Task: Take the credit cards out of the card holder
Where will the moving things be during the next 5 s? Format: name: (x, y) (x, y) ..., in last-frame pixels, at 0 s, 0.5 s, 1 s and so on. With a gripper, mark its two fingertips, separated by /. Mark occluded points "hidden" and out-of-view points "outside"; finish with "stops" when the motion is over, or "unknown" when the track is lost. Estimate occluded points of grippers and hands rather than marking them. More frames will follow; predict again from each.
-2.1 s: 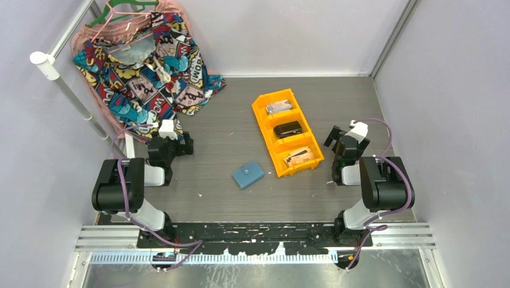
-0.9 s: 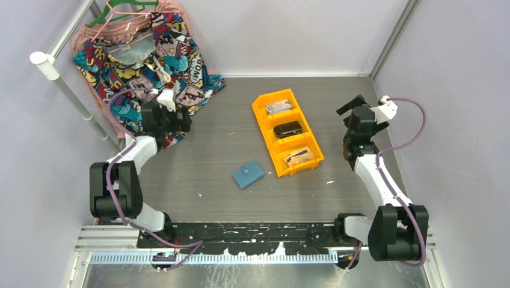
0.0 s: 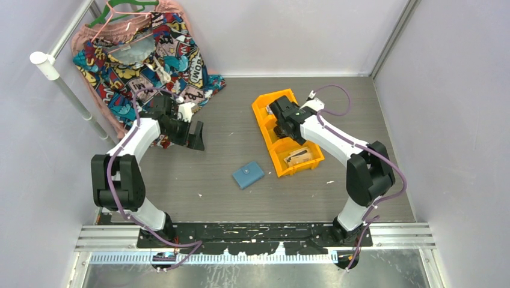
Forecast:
yellow three-compartment tray: (288, 132) (288, 132) (279, 130) (269, 127) (262, 126) stops
blue card holder: (248, 175) (248, 175) (248, 175) (248, 175) (248, 175) (248, 175) (248, 177) (248, 182) (248, 181) (241, 178) (237, 160)
robot's left gripper: (186, 143)/(204, 148) (187, 140)/(204, 146) (187, 138)/(204, 144) (188, 138)/(205, 144) (189, 141)/(205, 148) (188, 142)/(205, 146) (188, 142)/(205, 146) (191, 144)/(206, 148) (194, 148)/(206, 152) (199, 162)/(213, 166) (211, 167)/(223, 161)
robot's right gripper: (288, 125)/(303, 137) (294, 132)/(303, 139) (300, 128)/(302, 129) (284, 120)/(288, 121) (273, 118)/(284, 118) (237, 153)/(259, 145) (242, 172)/(261, 164) (246, 176)/(261, 174) (249, 179)/(261, 179) (251, 176)/(252, 176) (244, 159)/(244, 159)

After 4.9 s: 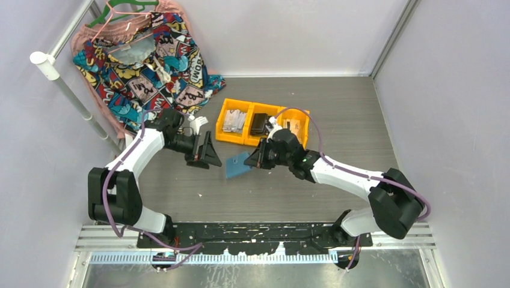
blue card holder: (239, 165) (227, 138) (221, 129) (214, 130) (220, 141) (222, 147) (222, 148) hidden (223, 151) (224, 148) (223, 145)
robot's left gripper: (209, 167)/(221, 164) (214, 156)/(222, 149) (216, 143)/(217, 141) (206, 138)/(207, 138) (213, 152)/(214, 151) (215, 157)/(215, 157) (215, 157)/(216, 157) (215, 157)/(216, 157) (214, 161)/(215, 161) (215, 157)/(215, 156) (215, 156)/(215, 156)
robot's right gripper: (246, 163)/(246, 163) (236, 138)/(236, 138) (232, 131)/(232, 131) (225, 135)/(239, 137) (229, 146)/(245, 139) (219, 146)/(228, 139) (223, 142)/(226, 140) (226, 138)/(226, 138) (232, 134)/(241, 128) (232, 144)/(250, 138) (224, 144)/(237, 143)

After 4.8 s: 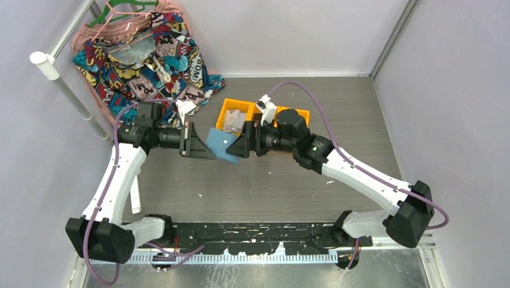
blue card holder: (223, 146) (223, 143) (223, 145) (224, 149) (225, 153) (225, 153) (225, 154) (230, 156) (229, 166) (221, 176) (218, 173)
robot's left gripper: (215, 156)/(215, 156) (215, 155)/(215, 155) (215, 157)/(215, 157) (214, 160)/(214, 160) (214, 164)/(215, 164) (215, 164)/(215, 164) (214, 163)/(215, 163) (213, 161)/(216, 167) (210, 162)/(214, 171) (209, 164)/(211, 172) (211, 165)/(211, 166)
robot's right gripper: (227, 150)/(242, 146) (221, 136)/(226, 137) (219, 132)/(221, 133) (219, 133)/(221, 135) (224, 125)/(226, 126) (228, 133)/(234, 137) (224, 137)/(225, 139) (225, 140)/(225, 140) (221, 148)/(221, 148) (205, 158)/(206, 158) (203, 154)/(204, 154)

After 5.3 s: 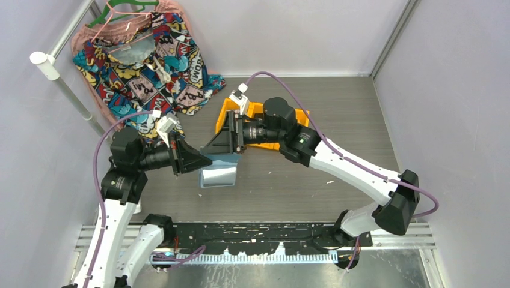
blue card holder: (219, 170) (222, 150) (221, 145) (220, 144) (219, 146) (219, 151) (220, 156) (219, 158) (216, 165) (215, 172) (213, 163)
black credit card: hidden hidden hidden hidden hidden (222, 165) (221, 170) (221, 171) (217, 179) (215, 186) (210, 175)
robot's left gripper: (212, 159)/(212, 159) (214, 143)/(214, 143) (214, 139)/(214, 139) (213, 138)/(213, 138) (213, 141)/(213, 141) (212, 146)/(212, 145) (211, 152)/(214, 152) (208, 158)/(210, 165) (211, 158)/(211, 158) (211, 171)/(211, 172) (211, 172)/(212, 182)
robot's right gripper: (203, 151)/(210, 151) (240, 168)/(245, 161) (236, 164)/(243, 159) (230, 160)/(239, 154) (225, 153)/(229, 146) (223, 145)/(224, 143) (220, 147)/(220, 147) (220, 148)/(220, 148) (214, 158)/(215, 157) (214, 167)/(214, 167) (216, 152)/(217, 151)

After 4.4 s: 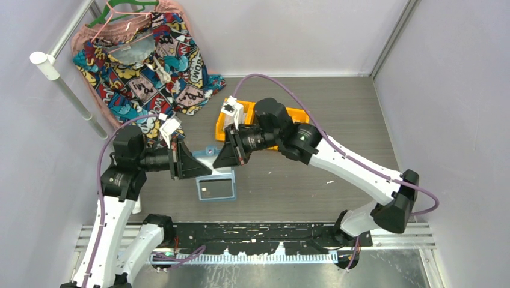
blue card holder: (215, 174) (214, 165) (212, 155) (214, 156) (215, 159) (217, 159) (217, 161) (218, 161) (218, 159) stops
black credit card: (216, 189) (211, 177) (207, 166) (208, 164) (209, 162) (212, 163) (212, 165) (213, 166) (213, 163) (214, 163) (216, 160)
robot's left gripper: (212, 169)/(212, 170) (211, 173)/(212, 184) (212, 164)/(211, 169) (212, 166)/(212, 167) (210, 162)/(212, 162) (210, 167)/(212, 167) (211, 170)/(212, 170) (211, 172)/(212, 172) (212, 167)/(214, 167) stops
robot's right gripper: (214, 166)/(215, 165) (215, 156)/(215, 156) (219, 144)/(219, 144) (225, 146)/(225, 146) (236, 128)/(244, 129) (211, 156)/(216, 156) (216, 162)/(220, 161) (217, 163)/(222, 161) (215, 159)/(216, 159) (221, 156)/(222, 156) (225, 153)/(225, 153)

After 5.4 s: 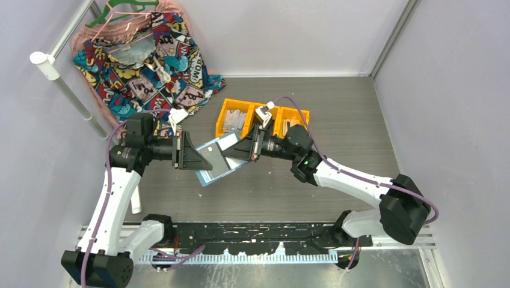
black credit card: (217, 159) (225, 155) (228, 152) (234, 144) (253, 128) (258, 126) stops
robot's right gripper: (223, 152)/(223, 152) (230, 149)/(230, 149) (228, 151)/(229, 152) (228, 150)/(228, 150) (258, 123)/(258, 124) (266, 125)/(266, 125) (257, 118)/(265, 123) (236, 117)/(247, 120) (222, 167)/(229, 161) (228, 163)/(228, 163) (229, 162)/(229, 162)

